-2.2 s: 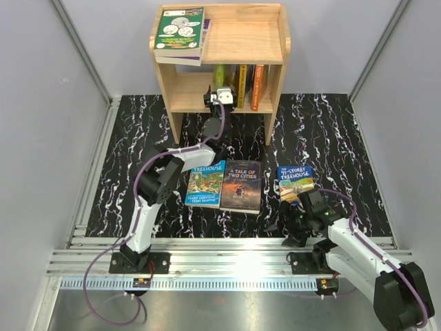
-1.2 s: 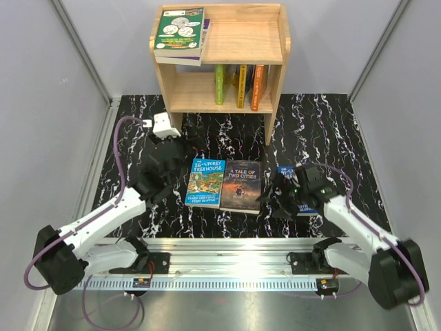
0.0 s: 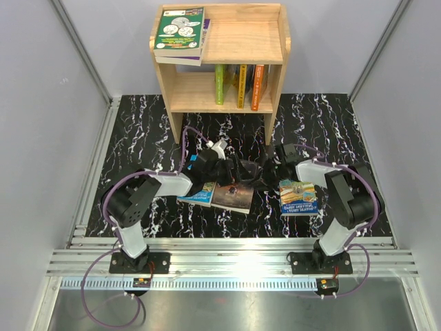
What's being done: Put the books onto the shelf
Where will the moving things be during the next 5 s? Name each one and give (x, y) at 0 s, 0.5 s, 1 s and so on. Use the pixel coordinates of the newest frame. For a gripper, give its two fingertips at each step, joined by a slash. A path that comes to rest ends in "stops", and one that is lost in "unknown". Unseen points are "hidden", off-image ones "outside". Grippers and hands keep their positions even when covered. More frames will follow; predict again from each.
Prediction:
dark A Tale of Two Cities book: (236, 186) (232, 188) (225, 186) (240, 193) (265, 206) (265, 206) (265, 206) (265, 206) (260, 205) (251, 201) (247, 194)
light blue 26-Storey Treehouse book: (201, 181) (196, 180) (192, 176) stops
robot's left gripper: (238, 182)/(252, 178) (239, 187)/(252, 181) (236, 191)/(249, 184) (209, 189)/(229, 191) (219, 199)/(235, 199) (222, 201)/(237, 200) (230, 212)/(245, 212) (229, 212)/(245, 210) (236, 208)/(252, 204) (236, 207)/(251, 199) (232, 203)/(244, 195)
robot's right gripper: (250, 185)/(253, 188) (243, 187)/(250, 193) (240, 193)/(240, 193) (250, 186)/(250, 186) (261, 189)/(261, 189) (255, 200)/(276, 209) (264, 200)/(285, 209) (269, 206)/(291, 216) (257, 205)/(276, 215) (255, 207)/(259, 210) (248, 197)/(253, 200)

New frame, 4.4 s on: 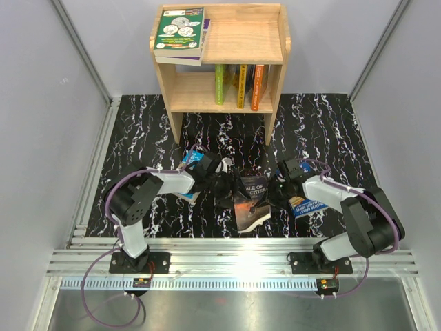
dark A Tale of Two Cities book: (252, 203) (248, 196) (245, 188) (239, 175) (235, 152) (240, 115) (240, 83) (225, 107) (229, 107) (239, 92) (240, 90)
robot's left gripper: (236, 207)/(251, 200) (233, 207)/(247, 199) (232, 189)/(236, 186) (231, 169)/(233, 169) (226, 150)/(228, 150) (230, 105)/(230, 105) (215, 66)/(211, 66) (195, 84)/(189, 86) (214, 71)/(210, 71) (227, 53)/(226, 52) (234, 65)/(235, 64)
robot's right gripper: (256, 208)/(260, 210) (250, 200)/(255, 203) (246, 193)/(250, 196) (240, 189)/(256, 200) (241, 176)/(255, 184) (240, 136)/(247, 138) (259, 114)/(256, 104) (261, 98)/(251, 89) (312, 97)/(275, 83) (293, 80)/(274, 74) (244, 84)/(245, 85)

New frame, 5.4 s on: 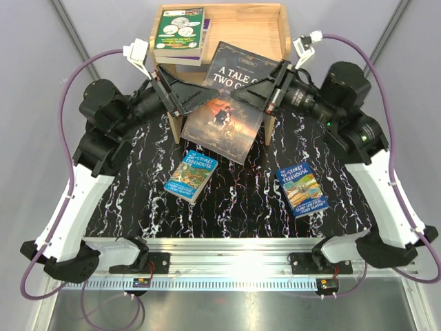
dark A Tale of Two Cities book: (230, 102) (237, 92) (236, 87) (210, 62) (199, 40) (185, 25) (181, 29) (178, 31) (181, 30) stops
robot's left gripper: (213, 92)/(217, 90) (211, 119)/(213, 120) (210, 112)/(211, 112) (181, 40)/(182, 38) (177, 22)/(178, 18) (146, 6)/(147, 1) (159, 23)/(162, 19) (144, 28)/(146, 23) (155, 32)/(162, 23) (131, 60)/(150, 36) (108, 103)/(128, 83)
robot's right gripper: (233, 91)/(235, 93) (239, 81)/(241, 83) (235, 76)/(242, 88) (270, 86)/(276, 97) (269, 94)/(276, 105) (265, 97)/(273, 108) (263, 106)/(271, 117) (266, 113)/(273, 124) (261, 114)/(269, 126) (257, 119)/(266, 131) (251, 131)/(262, 142)

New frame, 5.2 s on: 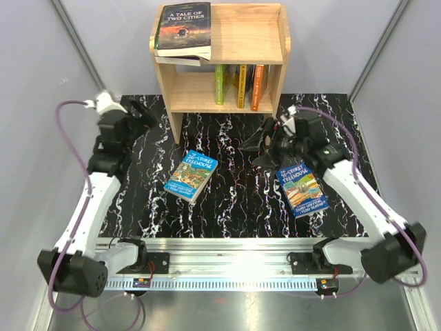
light blue 26-Storey Treehouse book: (191, 177) (192, 176) (195, 174) (196, 173) (201, 176) (210, 183) (213, 185) (212, 170) (221, 164) (203, 136) (190, 109)
robot's left gripper: (133, 126)/(153, 112) (176, 171)/(193, 164) (183, 166)/(199, 161) (165, 174)/(185, 169) (188, 173)/(206, 171) (198, 193)/(216, 190) (189, 170)/(202, 167) (202, 164)/(206, 163) (219, 160)/(221, 160) (189, 138)/(193, 138) (188, 104)/(193, 105)
robot's right gripper: (240, 147)/(253, 162) (217, 168)/(232, 182) (203, 166)/(217, 180) (202, 165)/(215, 179) (204, 167)/(218, 182) (215, 180)/(218, 183) (218, 177)/(222, 179) (217, 163)/(220, 165) (224, 154)/(230, 161) (263, 152)/(282, 159) (274, 183)/(296, 189)

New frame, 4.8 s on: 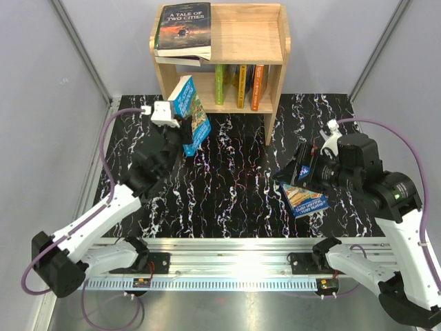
light blue 26-Storey Treehouse book: (189, 116) (194, 96) (195, 97) (196, 94) (198, 89) (199, 84) (200, 84) (201, 83) (209, 83) (219, 83) (227, 84)
lime green book: (220, 83) (220, 83) (220, 83) (220, 83) (220, 83) (220, 83) (220, 83) (220, 83) (224, 84) (235, 84) (244, 84)
yellow book: (240, 85) (240, 85) (240, 85) (240, 85) (240, 85) (240, 85) (240, 85) (240, 85) (240, 85) (247, 86) (256, 86)
orange book: (256, 87) (256, 87) (256, 87) (256, 87) (256, 87) (256, 87) (256, 87) (256, 87) (256, 87) (261, 87) (266, 88)
robot's left gripper: (185, 115)/(190, 115) (192, 98)/(197, 99) (191, 105)/(195, 105) (195, 113)/(200, 113) (194, 94)/(199, 94) (198, 90)/(203, 90) (190, 79)/(195, 79) (197, 70)/(201, 70) (206, 70)/(213, 70) (220, 69)/(225, 69) (230, 68)/(234, 68)
robot's right gripper: (274, 176)/(295, 182) (268, 184)/(291, 190) (263, 180)/(286, 187) (265, 179)/(288, 185) (265, 178)/(288, 184) (265, 180)/(288, 186) (263, 182)/(286, 187) (261, 182)/(285, 187) (262, 183)/(285, 189) (266, 187)/(289, 192) (266, 189)/(289, 195)

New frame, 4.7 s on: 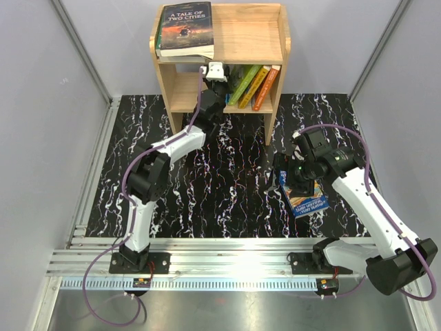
light blue 26-Storey Treehouse book: (225, 83) (229, 84) (233, 84) stops
dark blue 91-Storey Treehouse book: (302, 190) (302, 190) (302, 190) (302, 190) (302, 190) (302, 190) (300, 190) (290, 192) (278, 192) (264, 182) (243, 155)
lime green book: (242, 84) (246, 85) (250, 85) stops
yellow book: (254, 86) (257, 86) (261, 87) stops
robot's left gripper: (223, 68)/(228, 68) (238, 69)/(243, 70) (245, 71)/(249, 71) (231, 80)/(252, 84) (237, 101)/(261, 109) (249, 161)/(269, 162) (266, 194)/(284, 187) (271, 193)/(287, 183) (262, 193)/(277, 182) (263, 179)/(265, 173) (255, 162)/(258, 162)
robot's right gripper: (266, 189)/(289, 195) (266, 189)/(289, 195) (265, 188)/(288, 194) (265, 187)/(288, 193) (268, 178)/(291, 186) (307, 155)/(322, 172) (301, 172)/(316, 188) (290, 182)/(304, 193) (287, 186)/(288, 187) (278, 176)/(280, 177) (275, 168)/(284, 175)

